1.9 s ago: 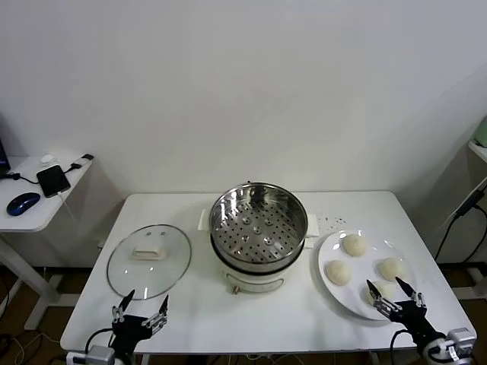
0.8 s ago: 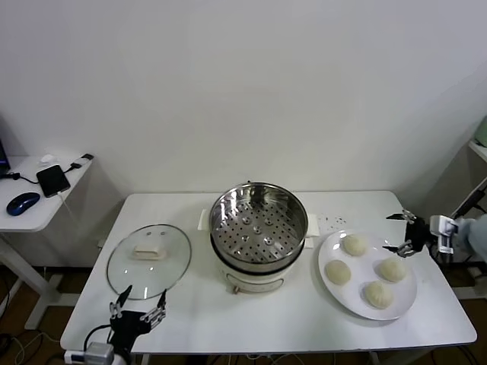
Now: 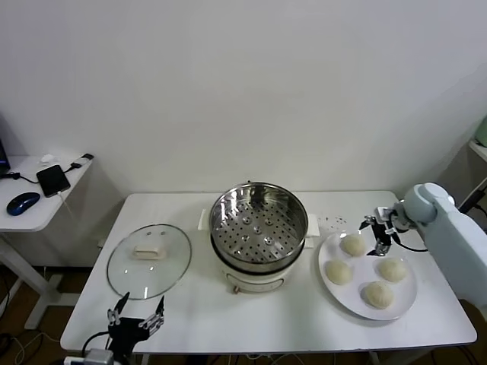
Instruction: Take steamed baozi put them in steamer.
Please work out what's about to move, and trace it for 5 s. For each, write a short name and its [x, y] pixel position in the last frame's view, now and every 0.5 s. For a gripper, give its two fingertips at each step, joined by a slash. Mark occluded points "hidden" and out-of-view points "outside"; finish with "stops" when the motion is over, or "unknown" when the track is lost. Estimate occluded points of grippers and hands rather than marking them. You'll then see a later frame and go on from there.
white baozi: [353, 245] [352, 245] [351, 237] [350, 230] [349, 222] [295, 187] [268, 189] [257, 196] [254, 201] stops
robot's left gripper: [129, 293]/[163, 296] [131, 295]/[165, 298] [131, 296]/[165, 299] [132, 296]/[166, 299] [135, 293]/[168, 296] [132, 287]/[166, 289] [131, 286]/[165, 287] [132, 286]/[166, 287] [132, 287]/[166, 288] [133, 287]/[168, 289] [136, 284]/[170, 286]
robot's right gripper: [358, 232]/[365, 257] [353, 233]/[360, 257] [351, 235]/[358, 260] [354, 237]/[358, 253] [338, 207]/[343, 222] [279, 178]/[287, 192] [258, 189]/[273, 197] [248, 197]/[264, 202] [245, 202]/[263, 208] [245, 202]/[271, 210] [268, 187]/[294, 203]

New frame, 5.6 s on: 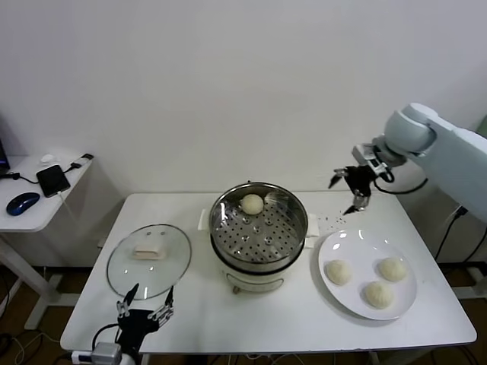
white baozi: [338, 272] [338, 272] [338, 272] [338, 272] [341, 266] [346, 256] [351, 247] [337, 217] [292, 201] [249, 214] [230, 227]
robot's left gripper: [139, 284]/[172, 287] [138, 288]/[172, 291] [136, 291]/[170, 294] [136, 293]/[170, 296] [136, 294]/[170, 297] [137, 295]/[171, 298] [143, 290]/[175, 293] [141, 277]/[174, 280] [139, 270]/[173, 273] [140, 268]/[174, 271] [144, 267]/[177, 269]
robot's right gripper: [340, 199]/[350, 227] [345, 235]/[351, 263] [339, 252]/[345, 279] [336, 257]/[342, 284] [335, 260]/[342, 286] [337, 264]/[341, 282] [350, 247]/[353, 263] [339, 199]/[342, 217] [281, 194]/[285, 211] [242, 211]/[244, 227] [228, 222]/[230, 240]

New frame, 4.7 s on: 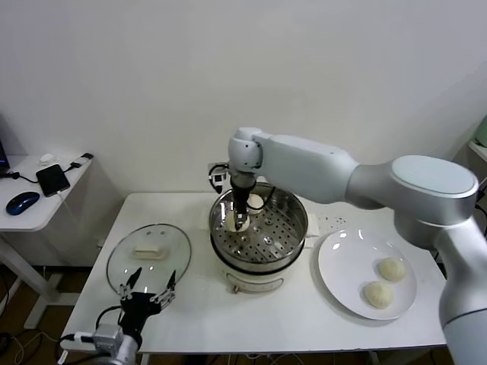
white baozi: [237, 221] [228, 229] stops
white baozi: [378, 294] [378, 294] [378, 294] [378, 294] [378, 294] [378, 294] [378, 294] [378, 293] [377, 292] [374, 276] [351, 231]
robot's left gripper: [141, 268]/[175, 271] [144, 268]/[177, 270] [144, 268]/[177, 270] [143, 272]/[176, 275] [142, 283]/[175, 285] [140, 286]/[173, 288] [141, 286]/[174, 288] [141, 286]/[175, 288] [142, 287]/[175, 289] [145, 285]/[178, 287] [141, 279]/[175, 281]
robot's right gripper: [234, 218]/[235, 234] [228, 219]/[230, 242] [250, 203]/[254, 229] [327, 208]/[336, 237] [368, 254]/[382, 284] [369, 272]/[386, 301] [371, 277]/[387, 305] [373, 280]/[388, 308] [374, 284]/[386, 308] [375, 275]/[383, 292] [349, 211]/[356, 228]

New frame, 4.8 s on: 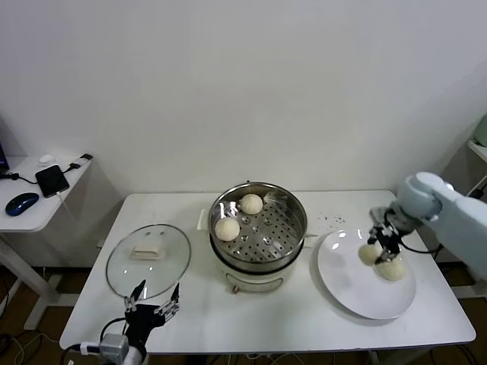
white baozi: [371, 254] [323, 195] [298, 217] [272, 238] [262, 247] stops
robot's left gripper: [145, 280]/[178, 283] [139, 278]/[173, 280] [138, 274]/[172, 276] [138, 273]/[173, 275] [138, 273]/[172, 275] [139, 273]/[173, 275] [141, 272]/[175, 274] [141, 273]/[175, 274] [138, 278]/[172, 280] stops
robot's right gripper: [365, 240]/[372, 257] [313, 191]/[322, 207] [281, 214]/[299, 224] [261, 238]/[280, 239] [252, 247]/[270, 246] [246, 250]/[274, 250] [259, 209]/[288, 223] [341, 195]/[356, 223] [370, 223]/[381, 249] [383, 246]/[394, 272] [387, 253]/[397, 279]

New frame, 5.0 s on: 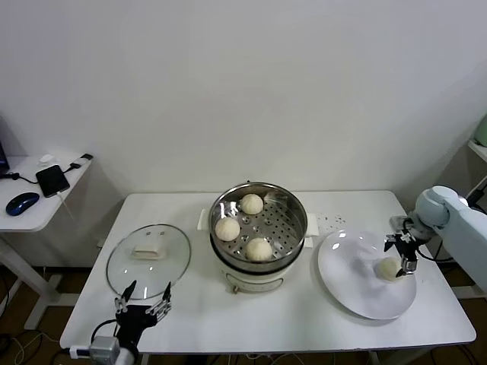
white baozi: [392, 268] [390, 268] [388, 269] [389, 259] [362, 225] [315, 202] [288, 206] [281, 215] [282, 220] stops
robot's left gripper: [136, 281]/[170, 282] [136, 282]/[170, 283] [137, 282]/[170, 283] [140, 280]/[173, 281] [141, 271]/[175, 272] [138, 262]/[172, 264] [139, 260]/[172, 262] [139, 261]/[173, 263] [139, 263]/[173, 264] [138, 260]/[172, 258] [135, 255]/[169, 253]
robot's right gripper: [387, 253]/[397, 279] [386, 256]/[397, 282] [387, 259]/[396, 284] [389, 259]/[393, 273] [363, 219]/[367, 232] [308, 196]/[311, 209] [284, 203]/[285, 216] [281, 211]/[283, 225] [283, 202]/[285, 226] [274, 173]/[268, 199] [305, 142]/[282, 159]

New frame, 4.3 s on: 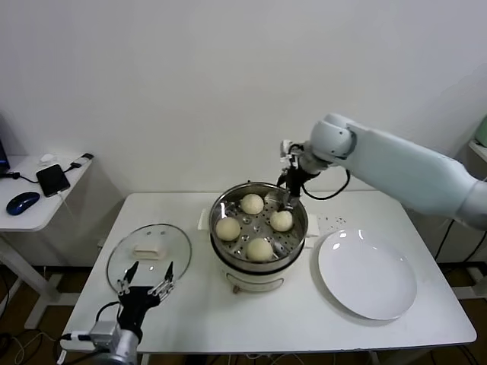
robot's left gripper: [138, 262]/[172, 262] [139, 257]/[172, 254] [132, 251]/[166, 249] [116, 242]/[151, 247] [127, 229]/[144, 247] [131, 236]/[140, 255] [132, 236]/[139, 255] [135, 232]/[142, 251] [139, 226]/[145, 244] [139, 226]/[145, 241] [141, 232]/[143, 237]
robot's right gripper: [279, 186]/[278, 212] [280, 150]/[264, 173] [336, 172]/[311, 178] [368, 225]/[342, 224] [379, 239]/[352, 237] [381, 242]/[354, 239] [383, 246]/[356, 242] stops

